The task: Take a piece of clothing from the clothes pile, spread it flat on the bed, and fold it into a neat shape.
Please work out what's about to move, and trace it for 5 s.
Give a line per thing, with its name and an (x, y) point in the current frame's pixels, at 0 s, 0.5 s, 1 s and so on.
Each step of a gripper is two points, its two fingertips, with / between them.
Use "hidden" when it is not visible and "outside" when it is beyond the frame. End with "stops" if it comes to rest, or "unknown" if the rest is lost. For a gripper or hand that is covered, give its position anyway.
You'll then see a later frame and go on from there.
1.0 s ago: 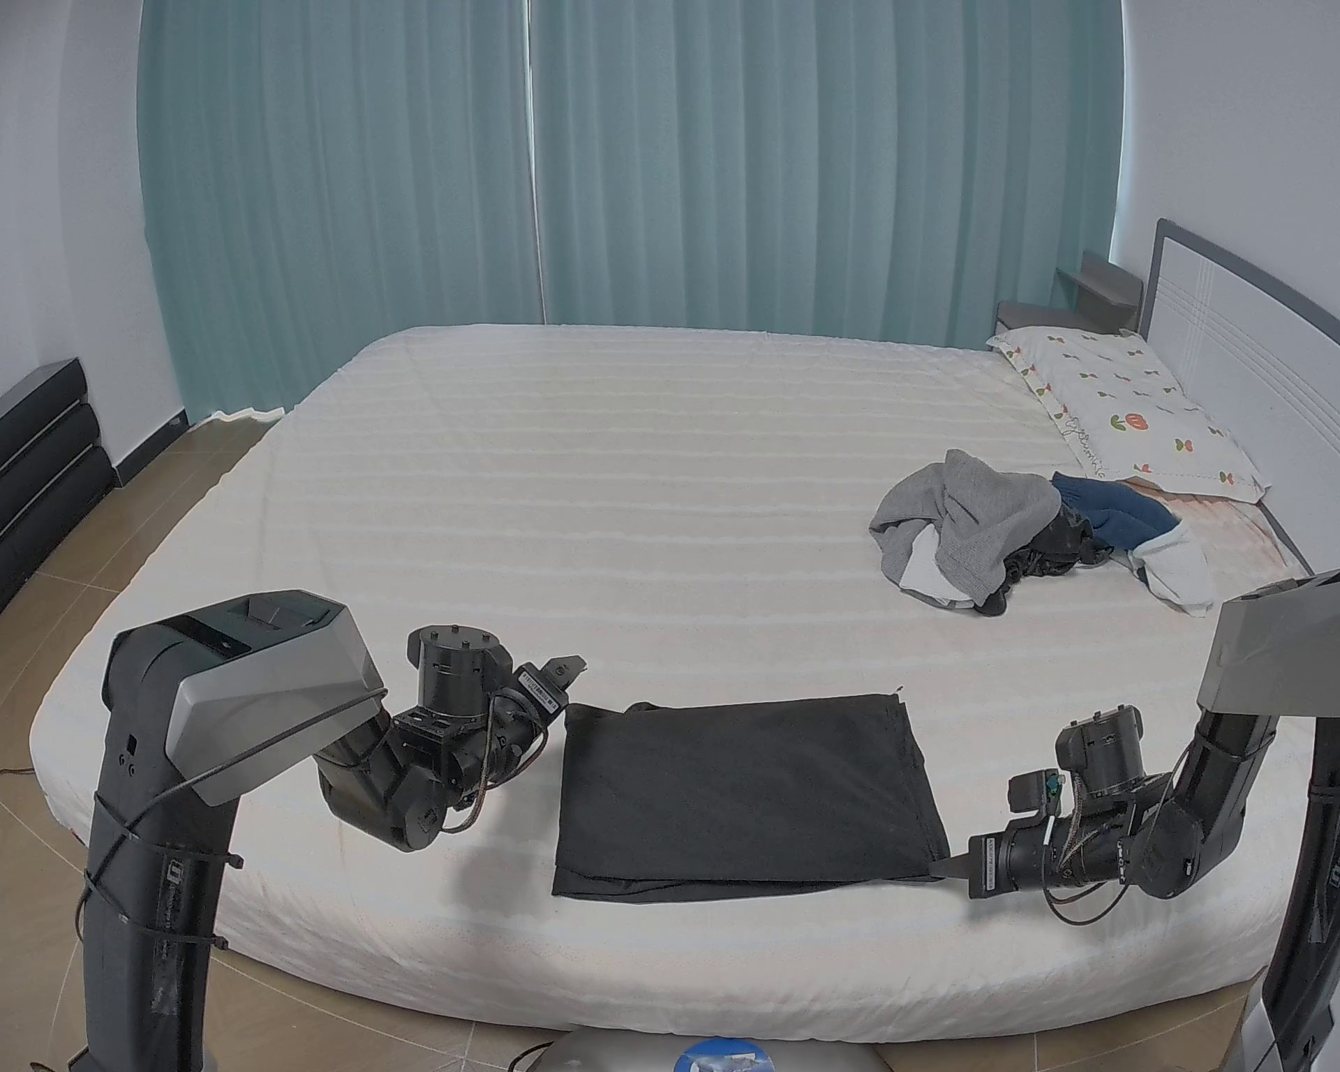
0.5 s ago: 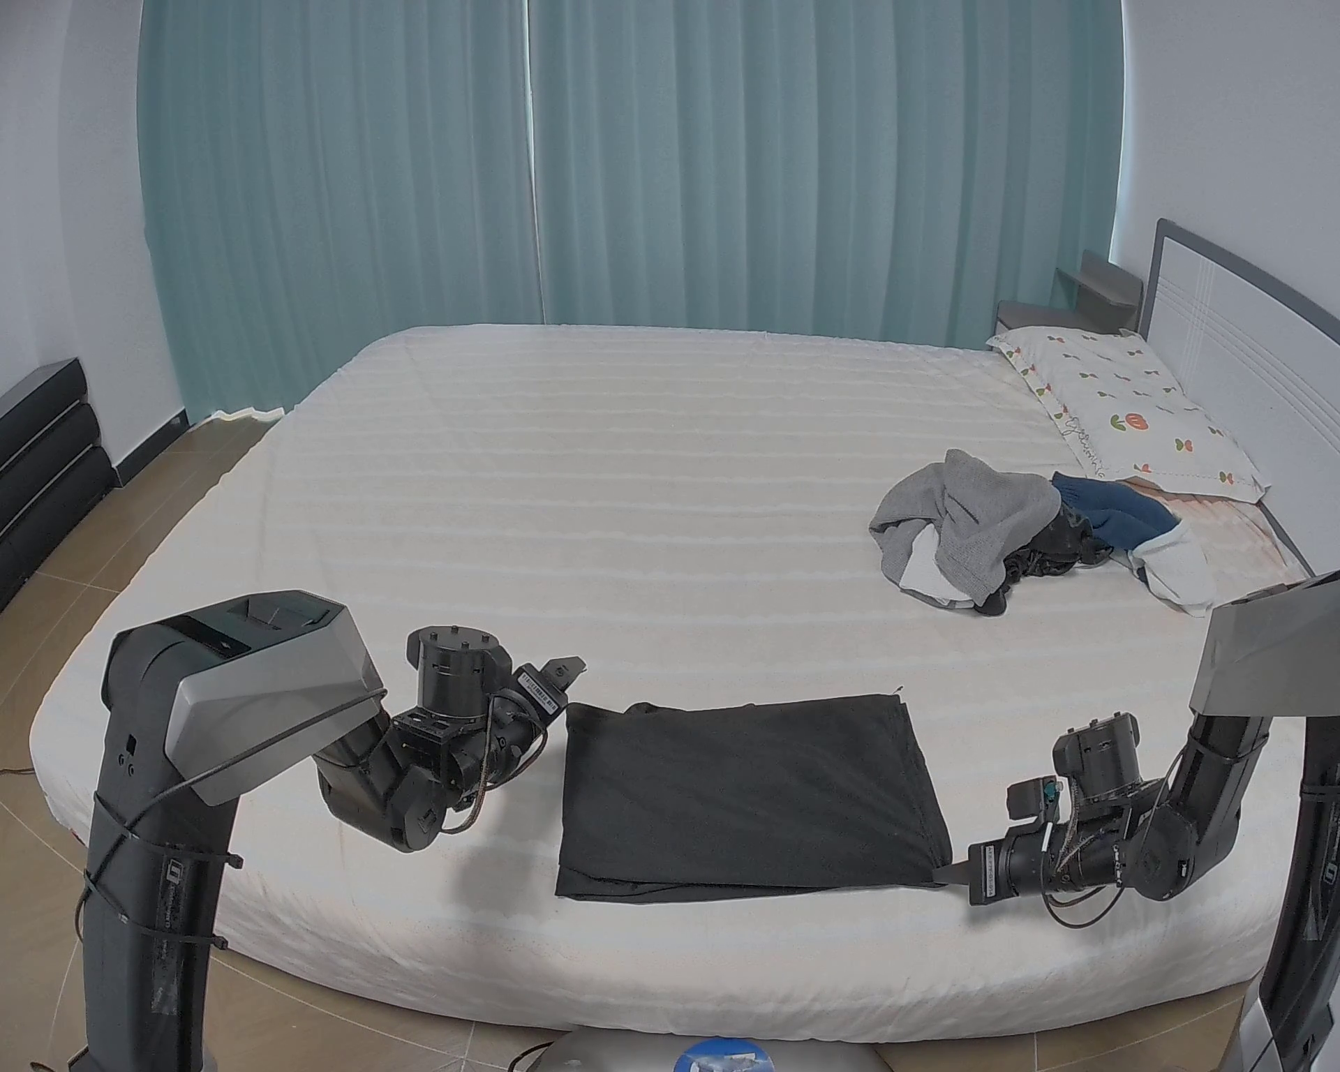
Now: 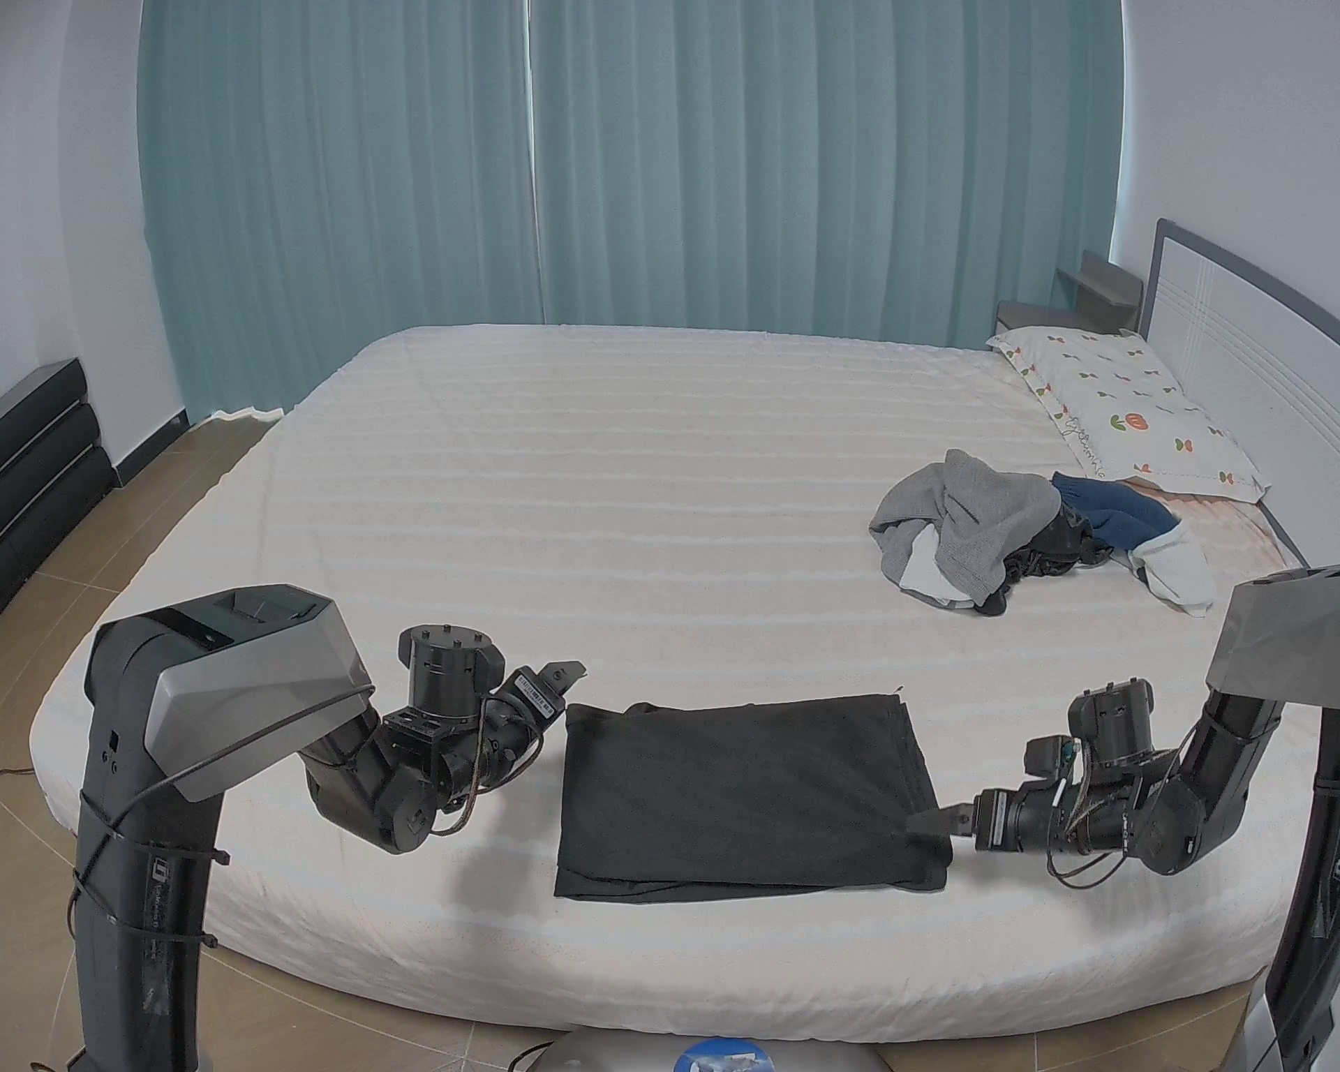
robot's left gripper: (522, 732)/(578, 672) (522, 775)/(593, 733) (546, 783)/(621, 750) (554, 795)/(629, 764) (563, 795)/(639, 765) (595, 783)/(600, 781) (590, 781)/(596, 779) stops
robot's right gripper: (912, 814)/(977, 820) (943, 692)/(978, 748) (947, 692)/(979, 749) (945, 697)/(978, 753) stops

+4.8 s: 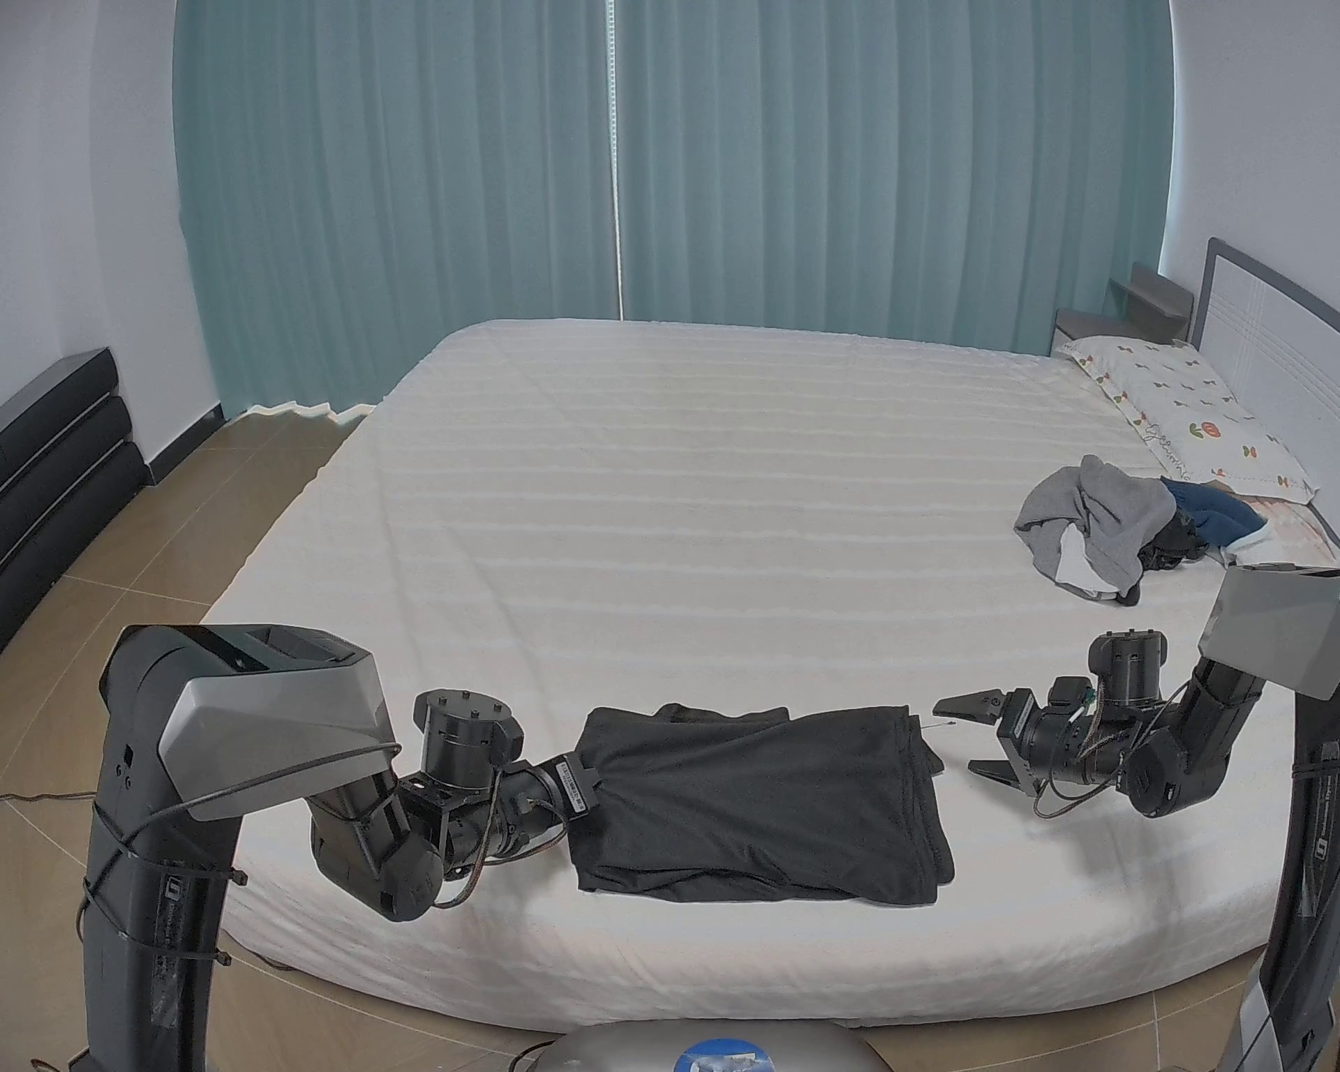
robot's left gripper: (584, 777)/(590, 774) (587, 781)/(593, 778) (575, 801)/(611, 787) (551, 796)/(629, 765) (480, 737)/(561, 702) (357, 691)/(442, 644) (185, 683)/(272, 641) (18, 752)/(89, 730) outside (13, 867)/(97, 894) (55, 879)/(150, 937)
robot's right gripper: (939, 700)/(972, 755) (939, 701)/(972, 756) (939, 702)/(972, 756) (937, 701)/(973, 756) (914, 700)/(969, 747) (1019, 667)/(1085, 700) (1179, 743)/(1236, 747) (1269, 858)/(1326, 825) (1335, 844)/outside (1301, 859)/outside (1253, 908)/(1326, 857)

